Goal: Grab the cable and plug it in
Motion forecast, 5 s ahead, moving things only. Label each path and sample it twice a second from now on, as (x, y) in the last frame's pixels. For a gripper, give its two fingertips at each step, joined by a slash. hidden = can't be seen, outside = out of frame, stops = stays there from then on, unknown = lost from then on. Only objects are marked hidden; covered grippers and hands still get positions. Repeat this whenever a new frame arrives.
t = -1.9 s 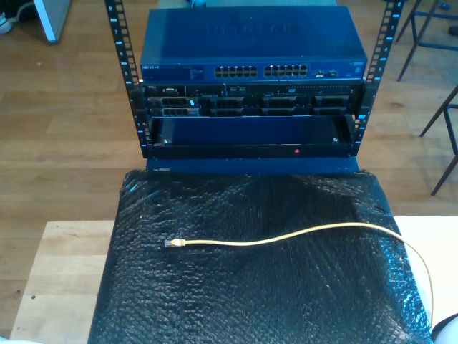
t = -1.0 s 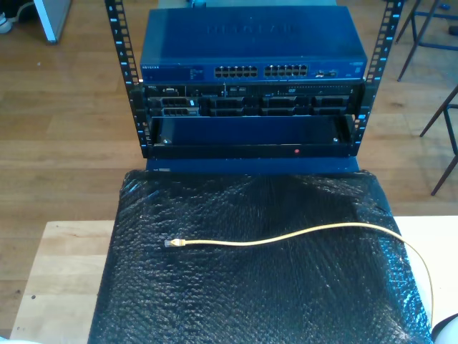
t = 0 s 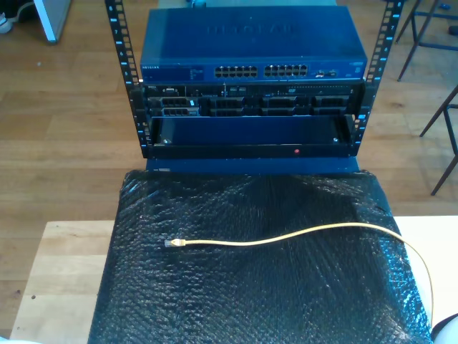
robot's left gripper: outside outside outside outside outside outside (1, 343)/outside (14, 338)/outside (19, 338)/outside (30, 330)/outside (34, 329)/outside
robot's right gripper: outside outside outside outside outside outside outside outside outside (404, 160)/(403, 116) (330, 173)/(328, 131)

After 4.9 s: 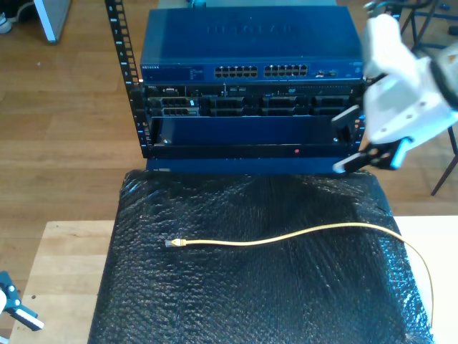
robot's left gripper: (34, 329)/outside (35, 329)/outside (41, 324)/outside (61, 314)/outside (78, 309)/outside (75, 305)/outside stops
robot's right gripper: (344, 169)/(342, 126) (294, 179)/(293, 136) (264, 203)/(260, 160) (232, 221)/(226, 179) (202, 226)/(196, 185) (212, 235)/(210, 195) (197, 248)/(196, 209) (197, 259)/(198, 221) (190, 256)/(189, 219) (193, 253)/(193, 224) (197, 247)/(197, 225)

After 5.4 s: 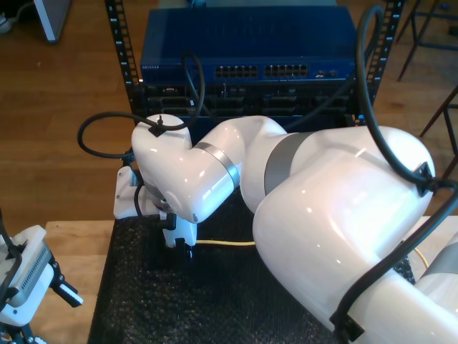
yellow ethernet cable: (315, 229) (315, 229) (315, 229) (315, 230) (315, 230) (320, 226) (340, 218) (357, 224) (367, 221) (377, 215) (382, 219)
robot's left gripper: (76, 304)/outside (76, 304)/outside (76, 304)/outside (76, 304)/outside (76, 304)/outside (74, 297)/outside (90, 274)/(68, 320) (115, 256)/(97, 300) (158, 238)/(141, 279) (199, 222)/(184, 263) (227, 202)/(216, 242)
robot's right gripper: (193, 250)/(193, 228) (193, 247)/(193, 232) (193, 247)/(193, 234) (192, 246)/(192, 236) (192, 244)/(192, 238) (192, 229)/(192, 224) (226, 202)/(226, 196) (280, 205)/(280, 199) (328, 195)/(328, 189) (333, 183)/(334, 177) (321, 174)/(322, 167)

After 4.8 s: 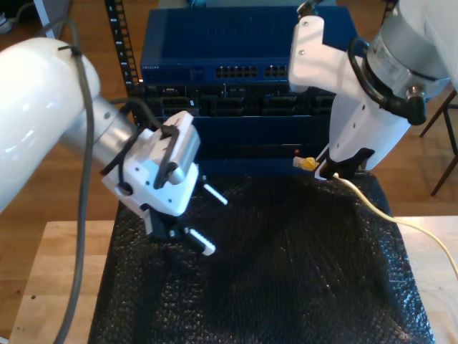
yellow ethernet cable: (384, 216) (379, 224) (378, 225) (374, 227) (371, 228) (368, 228) (366, 227) (363, 225) (360, 222) (358, 221) (357, 219)
robot's left gripper: (218, 207)/(207, 247) (237, 175)/(228, 215) (261, 162)/(254, 202) (266, 153)/(260, 193) (273, 146)/(266, 187) (264, 140)/(259, 181) (269, 136)/(264, 177) (269, 139)/(264, 177) (263, 140)/(258, 174) (261, 122)/(257, 156) (261, 125)/(258, 156)
robot's right gripper: (329, 171)/(329, 165) (316, 173)/(317, 167) (315, 175)/(316, 168) (309, 175)/(310, 169) (306, 175)/(307, 169) (308, 173)/(309, 167) (306, 170)/(307, 164) (297, 160)/(298, 154) (296, 159)/(297, 153) (293, 159)/(294, 153) (292, 157)/(293, 151)

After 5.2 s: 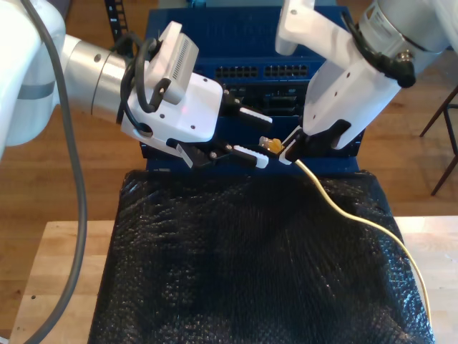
robot's left gripper: (262, 128)/(258, 158) (262, 129)/(258, 158) (262, 139)/(260, 159) (263, 141)/(261, 159) (263, 140)/(261, 158) (264, 143)/(262, 157) (264, 144)/(263, 156) (265, 147)/(264, 153) (265, 148)/(265, 154) (269, 138)/(269, 143) (263, 134)/(263, 139)
robot's right gripper: (292, 156)/(293, 151) (290, 149)/(291, 143) (290, 152)/(291, 146) (290, 154)/(291, 148) (290, 155)/(291, 149) (290, 156)/(290, 150) (288, 156)/(289, 150) (288, 156)/(289, 150) (290, 162)/(292, 143) (294, 172)/(292, 125) (290, 167)/(284, 117)

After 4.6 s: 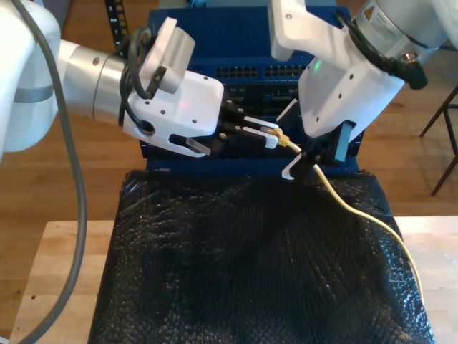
yellow ethernet cable: (354, 211) (352, 216) (351, 218) (348, 214) (346, 209) (348, 201) (345, 198) (342, 202) (342, 205) stops
robot's left gripper: (270, 136)/(269, 141) (262, 135)/(262, 140) (262, 141)/(262, 144) (262, 139)/(261, 142) (260, 134)/(259, 137) (257, 123)/(254, 125) (244, 116)/(241, 117) (243, 130)/(240, 131) (243, 133)/(239, 134) (241, 135)/(237, 136) (238, 130)/(234, 131)
robot's right gripper: (294, 172)/(289, 124) (298, 160)/(291, 108) (324, 152)/(312, 92) (339, 147)/(324, 78) (349, 148)/(336, 71) (328, 147)/(316, 65) (324, 146)/(317, 65) (310, 154)/(301, 74) (290, 155)/(282, 80) (273, 163)/(263, 91) (265, 165)/(256, 97)

